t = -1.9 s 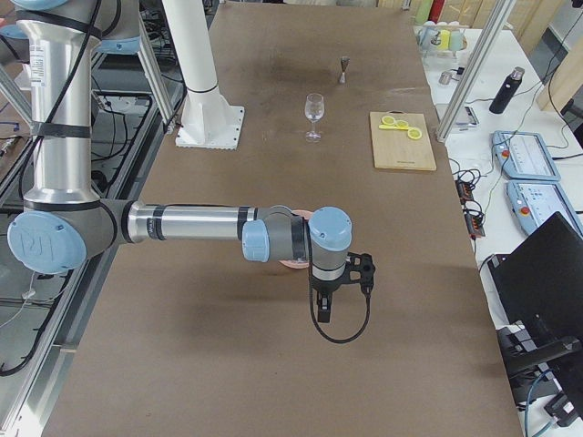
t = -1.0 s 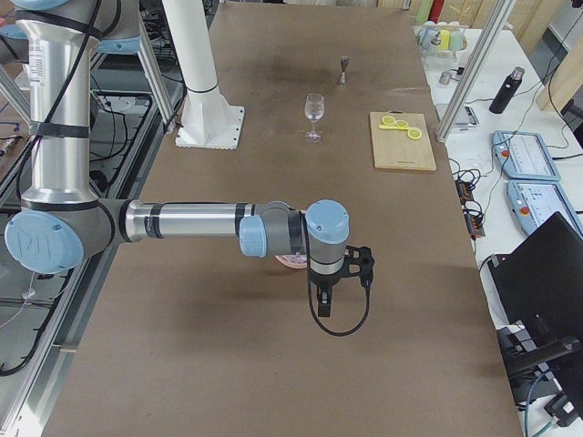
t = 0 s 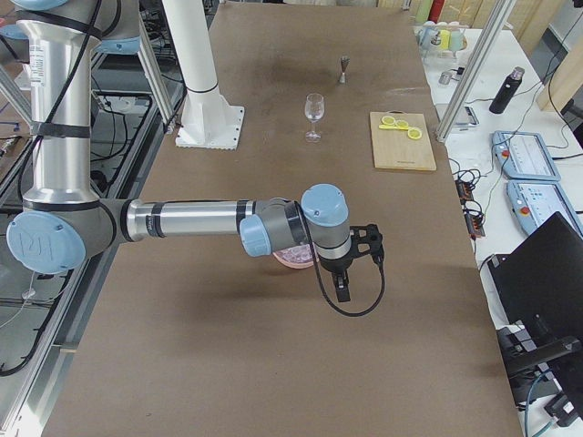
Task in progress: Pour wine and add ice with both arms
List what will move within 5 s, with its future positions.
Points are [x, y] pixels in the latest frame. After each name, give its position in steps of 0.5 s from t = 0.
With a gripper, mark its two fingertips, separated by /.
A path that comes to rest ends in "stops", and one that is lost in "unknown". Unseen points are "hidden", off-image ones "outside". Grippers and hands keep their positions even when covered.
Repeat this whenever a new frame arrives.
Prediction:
robot's left gripper: outside outside outside outside/[344, 2] [351, 20]/[341, 26] [353, 39]/[340, 45] [353, 52]/[340, 58] [352, 61]/[339, 68] [348, 67]/[335, 73] [345, 71]/[333, 76] [343, 74]/[332, 79]
robot's right gripper: [339, 266]/[345, 297] [340, 261]/[346, 293] [340, 260]/[349, 290] [344, 253]/[354, 283] [346, 248]/[359, 276] [345, 248]/[358, 275] [345, 248]/[358, 275] [345, 248]/[358, 275] stops

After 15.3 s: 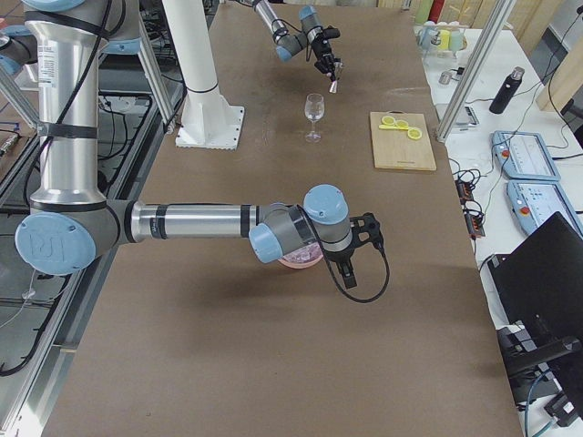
steel jigger: [336, 77] [330, 78] [324, 79] [316, 81] [312, 81] [313, 80] [314, 78] [315, 75] [317, 72] stops
robot's left gripper: [335, 85]/[332, 85] [330, 84]/[326, 85] [322, 85]/[319, 86] [313, 87]/[310, 89] [311, 88]/[308, 90] [311, 86]/[308, 88] [313, 84]/[309, 86] [315, 81]/[311, 83] [318, 77]/[314, 80] stops

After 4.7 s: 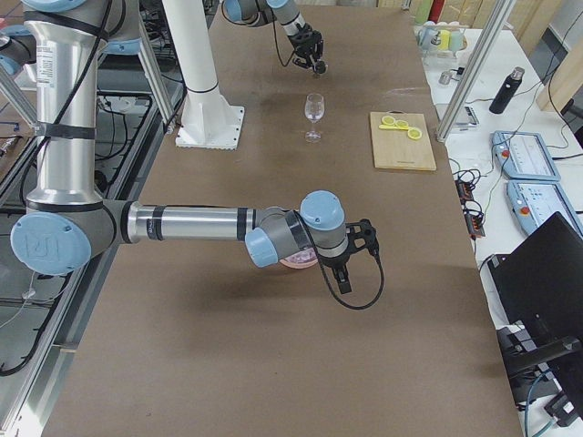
steel jigger: [319, 68] [320, 70] [318, 70] [317, 69] [315, 68] [317, 72] [317, 73] [318, 73] [320, 72] [325, 71] [331, 67]

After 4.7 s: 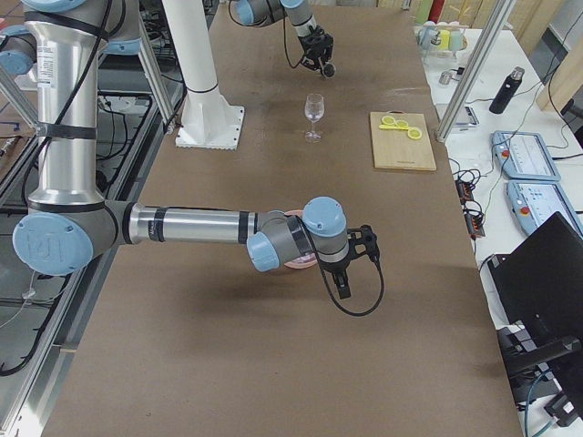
steel jigger: [327, 70] [333, 65] [338, 60] [341, 52] [342, 46] [342, 45] [342, 45] [344, 44] [348, 43] stops
robot's left gripper: [325, 76]/[322, 78] [331, 74]/[328, 76] [336, 66]/[333, 68] [338, 58]/[335, 59] [340, 48]/[337, 49] [340, 48]/[338, 50] [339, 52]/[337, 53] [343, 48]/[341, 49] [348, 46]/[347, 48] [348, 49]/[346, 51] [346, 51]/[344, 53]

